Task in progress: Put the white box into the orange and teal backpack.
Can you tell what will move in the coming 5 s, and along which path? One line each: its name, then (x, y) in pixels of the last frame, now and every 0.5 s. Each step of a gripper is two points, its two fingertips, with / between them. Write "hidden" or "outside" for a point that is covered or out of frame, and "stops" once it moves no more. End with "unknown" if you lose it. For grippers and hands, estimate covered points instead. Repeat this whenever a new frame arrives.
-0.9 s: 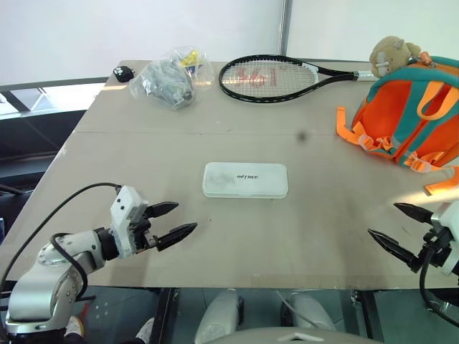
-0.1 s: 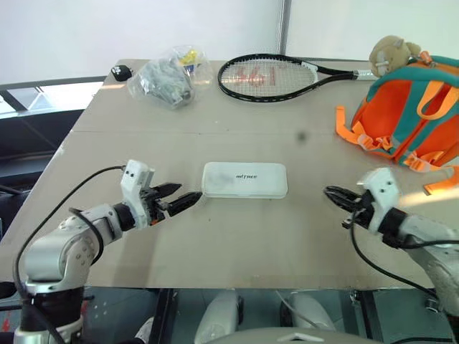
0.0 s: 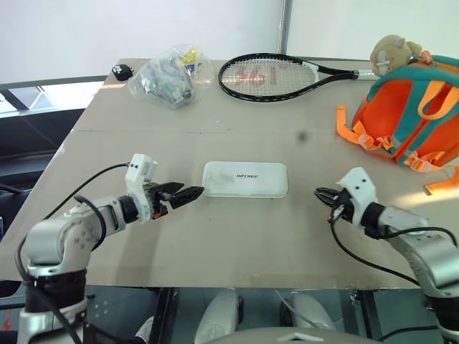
white rectangular box: (245, 180) (241, 178) (236, 176) (242, 167) (253, 149) (242, 129) (222, 102) (242, 102) (284, 118) hidden hidden
orange and teal backpack: (410, 113) (410, 113) (410, 113) (410, 113) (410, 113) (409, 112) (393, 119) (378, 142) (388, 159) (391, 160) (391, 163)
beige plush zipper charm: (390, 55) (390, 55) (390, 55) (390, 55) (390, 55) (392, 47) (366, 51) (328, 98) (337, 131) (346, 152) (333, 154)
left gripper: (204, 188)/(184, 185) (217, 181)/(204, 181) (230, 173)/(223, 178) (232, 169)/(227, 173) (242, 153)/(237, 158) (235, 133)/(232, 138) (220, 107)/(217, 114) (233, 110)/(229, 116) (267, 128)/(262, 131) (303, 143)/(298, 142) (346, 147)/(342, 144)
right gripper: (313, 192)/(316, 189) (295, 186)/(298, 183) (277, 180)/(279, 177) (317, 172)/(334, 158) (387, 142)/(408, 130) (388, 112)/(403, 108) (356, 106)/(368, 107) (356, 160)/(366, 158) (372, 183)/(381, 180) (370, 180)/(379, 178) (356, 186)/(366, 184)

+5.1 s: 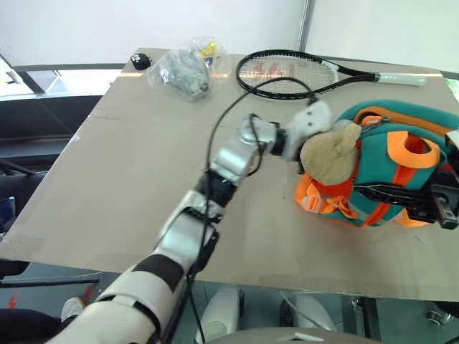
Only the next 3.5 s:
orange and teal backpack: (391, 163) (388, 160) (385, 154) (384, 148) (386, 136) (387, 135) (388, 143) (387, 145)
beige plush zipper charm: (330, 155) (333, 148) (339, 133) (333, 125) (293, 134) (298, 142) (297, 160) (295, 165)
left gripper: (355, 148)/(351, 145) (358, 145)/(355, 143) (342, 137)/(338, 137) (318, 131)/(316, 133) (280, 138)/(279, 138) (279, 162)/(276, 161) (276, 168)/(261, 151) (226, 196)/(209, 175)
right gripper: (353, 188)/(363, 185) (350, 181)/(360, 179) (350, 173)/(360, 171) (357, 160)/(367, 160) (398, 119)/(404, 121) (408, 124)/(415, 125) (396, 177)/(423, 161) (417, 232)/(446, 208)

